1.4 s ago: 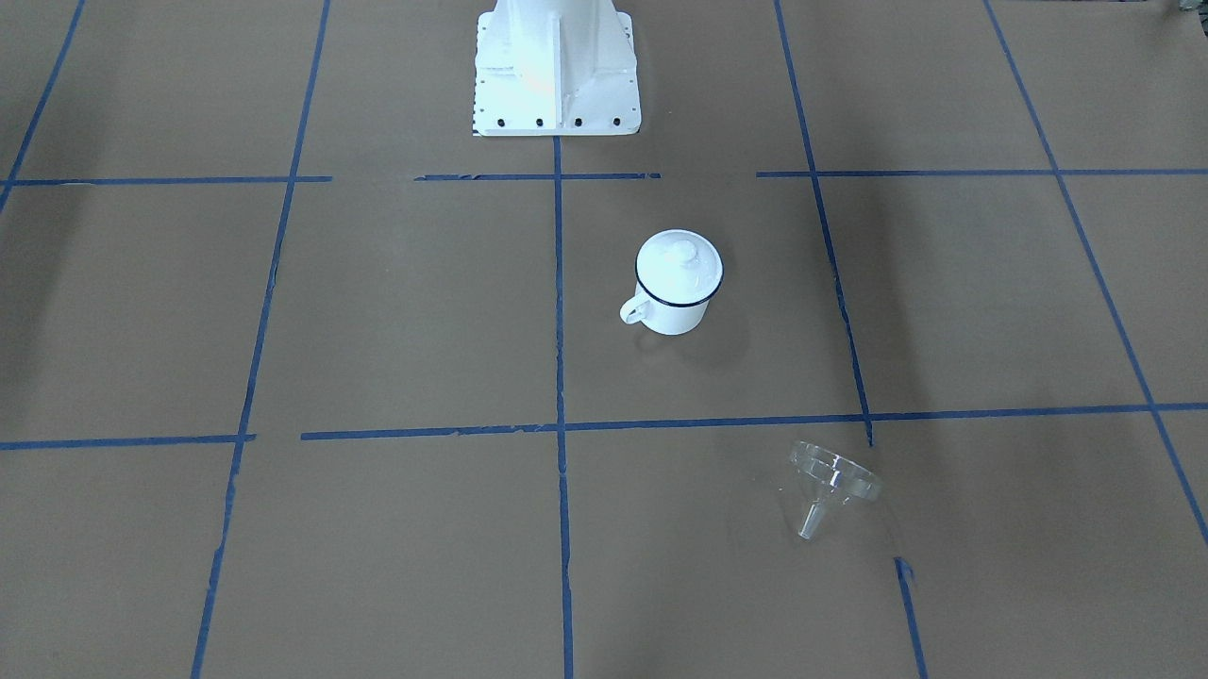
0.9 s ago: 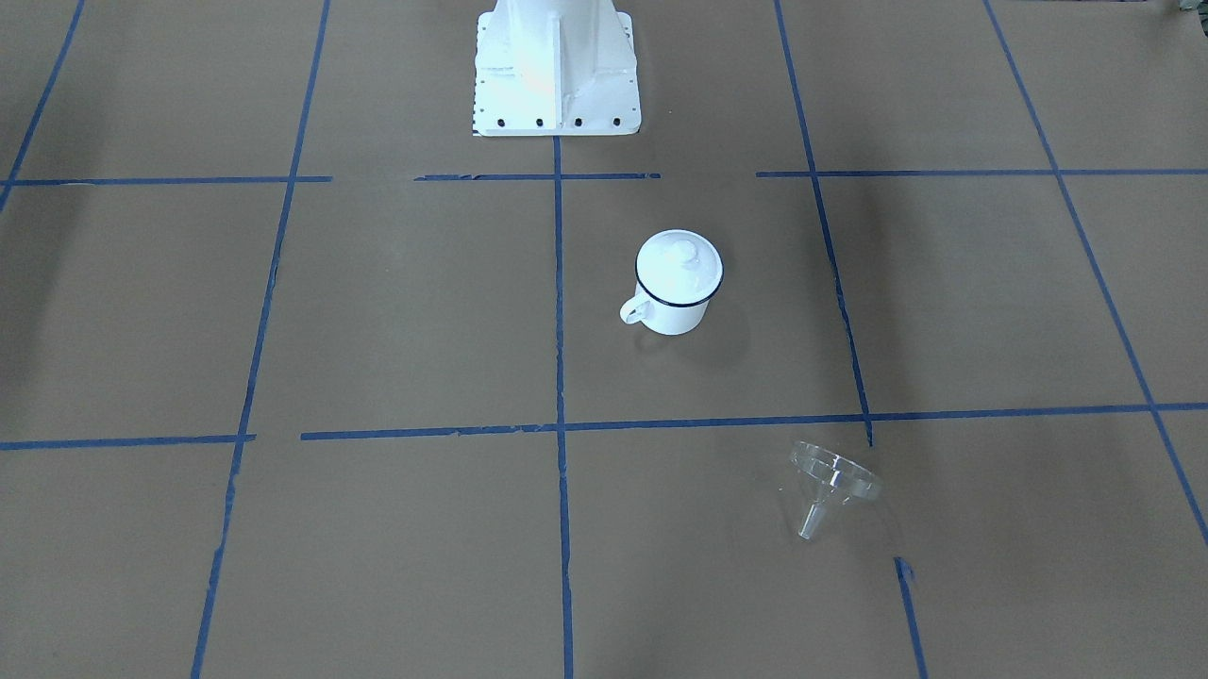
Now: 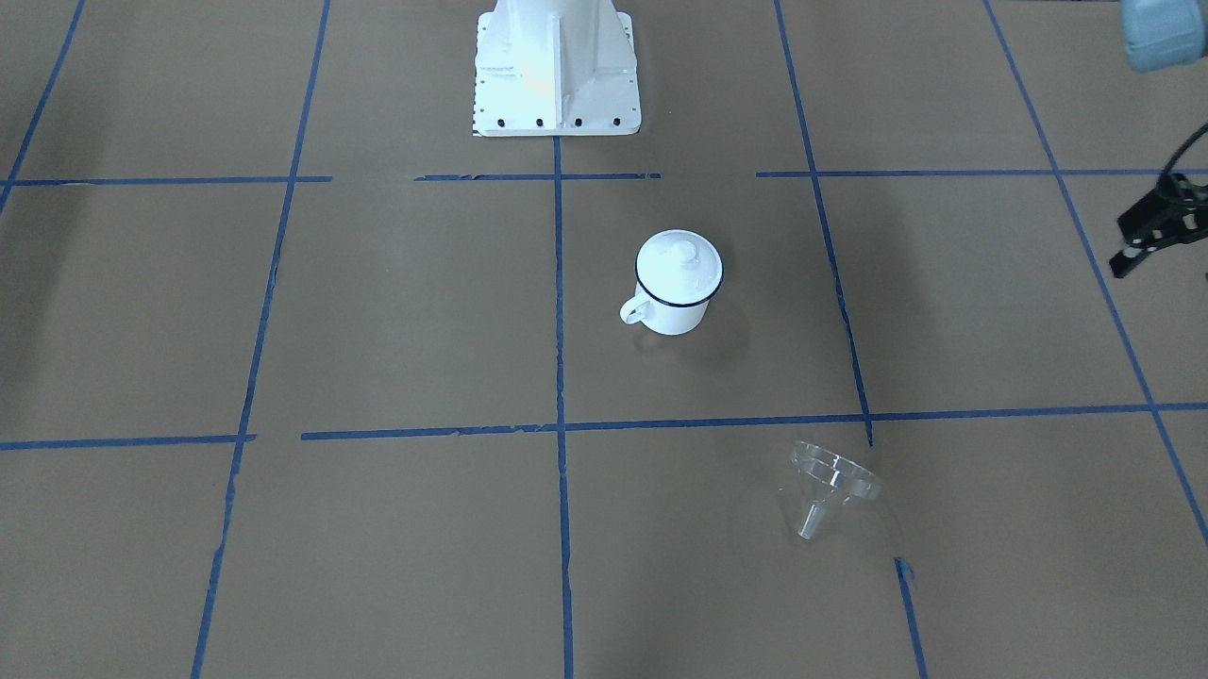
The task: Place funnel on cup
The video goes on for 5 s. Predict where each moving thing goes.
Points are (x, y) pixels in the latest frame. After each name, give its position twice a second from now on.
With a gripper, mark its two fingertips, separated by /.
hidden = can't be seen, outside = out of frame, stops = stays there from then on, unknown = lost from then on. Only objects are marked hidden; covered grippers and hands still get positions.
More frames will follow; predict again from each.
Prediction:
white round lid: (678, 262) (678, 262) (678, 262) (678, 262) (678, 262) (678, 262) (678, 262) (678, 262) (704, 253) (732, 243) (765, 252)
robot's left gripper: outside/(1119, 272) (1055, 284)/(963, 266) (916, 275)/(832, 258) (792, 252)/(716, 245) (732, 255)/(663, 254) (717, 255)/(658, 254) (704, 255)/(661, 253) (694, 253)/(666, 252) (695, 247)/(669, 246) (731, 227)/(702, 226) (813, 221)/(784, 220)

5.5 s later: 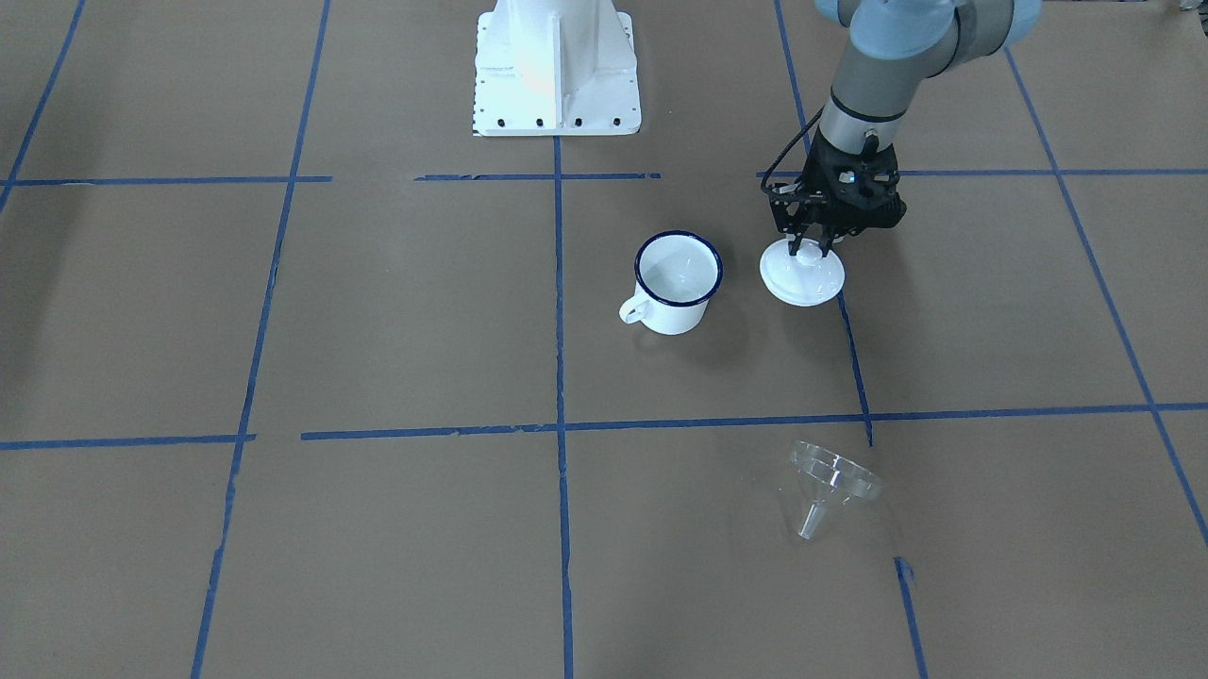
white round lid: (802, 272) (799, 285) (796, 298) stops
clear funnel: (829, 485) (829, 485) (829, 485) (829, 485) (829, 485) (829, 485) (829, 485) (838, 492) (852, 456) (863, 382) (853, 275)
robot's left gripper: (819, 253)/(793, 252) (810, 284)/(786, 283) (826, 279)/(767, 275) (838, 310)/(771, 313) (839, 388)/(783, 406) (834, 442)/(790, 467) (833, 471)/(797, 496) (825, 491)/(809, 502) (841, 487)/(838, 489) (844, 382)/(839, 384) (815, 268)/(809, 270)

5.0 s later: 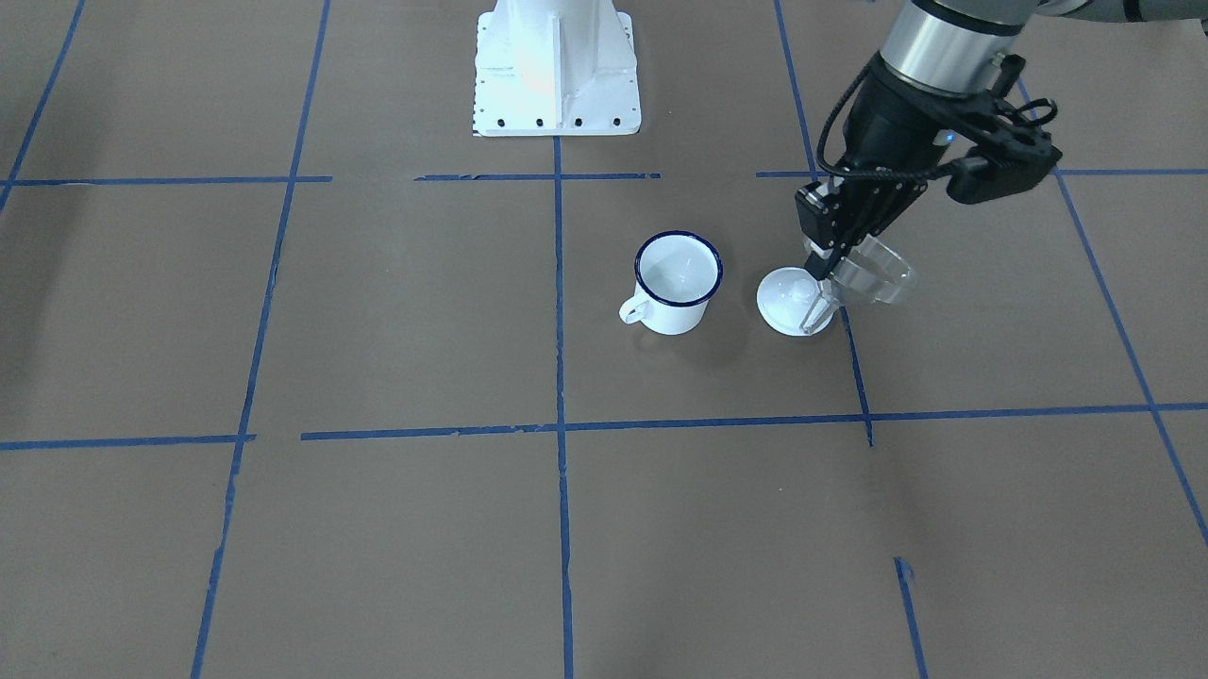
clear funnel: (859, 277) (793, 246) (727, 214) (693, 234) (678, 260) stops
robot's left gripper: (821, 276)/(815, 278) (730, 208)/(724, 209) (674, 214)/(667, 216) (654, 241)/(648, 243) (669, 258)/(632, 267) (695, 237)/(623, 251) (748, 231)/(666, 239) (972, 291)/(883, 288) outside/(1173, 293) outside outside

